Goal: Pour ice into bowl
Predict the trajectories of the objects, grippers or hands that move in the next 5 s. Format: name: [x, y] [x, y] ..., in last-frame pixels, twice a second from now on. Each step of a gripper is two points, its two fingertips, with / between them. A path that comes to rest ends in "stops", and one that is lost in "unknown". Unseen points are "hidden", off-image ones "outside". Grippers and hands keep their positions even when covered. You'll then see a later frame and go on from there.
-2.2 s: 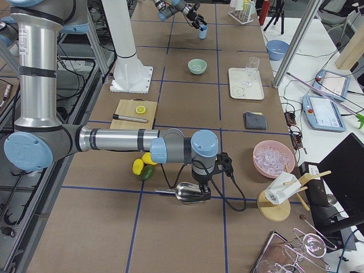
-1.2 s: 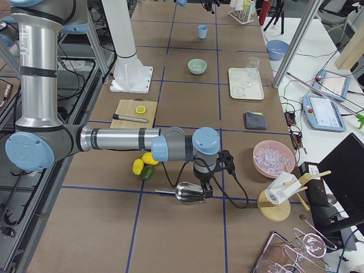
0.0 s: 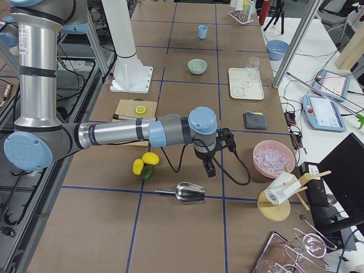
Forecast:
light green bowl: [197, 67] [197, 67] hidden hidden [197, 67] [197, 67] [197, 66] [200, 63] [206, 63] [215, 73] [209, 96]
robot's right gripper: [203, 154]/[210, 172] [203, 116]/[210, 133] [209, 86]/[214, 100] [208, 69]/[210, 80] [205, 60]/[206, 69] [200, 67]/[200, 75] [199, 72]/[199, 78] [199, 73]/[199, 74] [206, 68]/[206, 68] [219, 82]/[219, 82] [218, 110]/[218, 110]

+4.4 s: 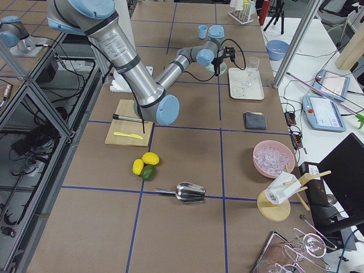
light green bowl: [216, 68] [210, 91] [205, 115] [200, 128] [198, 133] [195, 138] [193, 140] stops
robot's right gripper: [217, 76]/[217, 77] [219, 104]/[220, 104] [208, 128]/[209, 128] [197, 140]/[197, 141] [195, 144]/[195, 145] [195, 149]/[195, 150] [194, 150]/[194, 151] [195, 144]/[195, 153] [200, 138]/[202, 154] [205, 155]/[209, 172] [198, 175]/[199, 195]

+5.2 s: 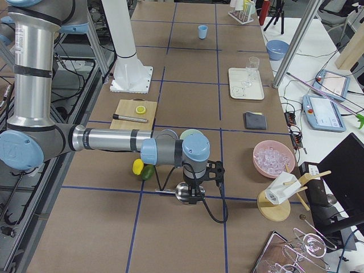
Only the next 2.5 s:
robot's right gripper: [193, 179]/[193, 200] [192, 179]/[191, 199] [191, 177]/[190, 198] [191, 176]/[191, 196] [193, 172]/[193, 193] [194, 170]/[194, 190]

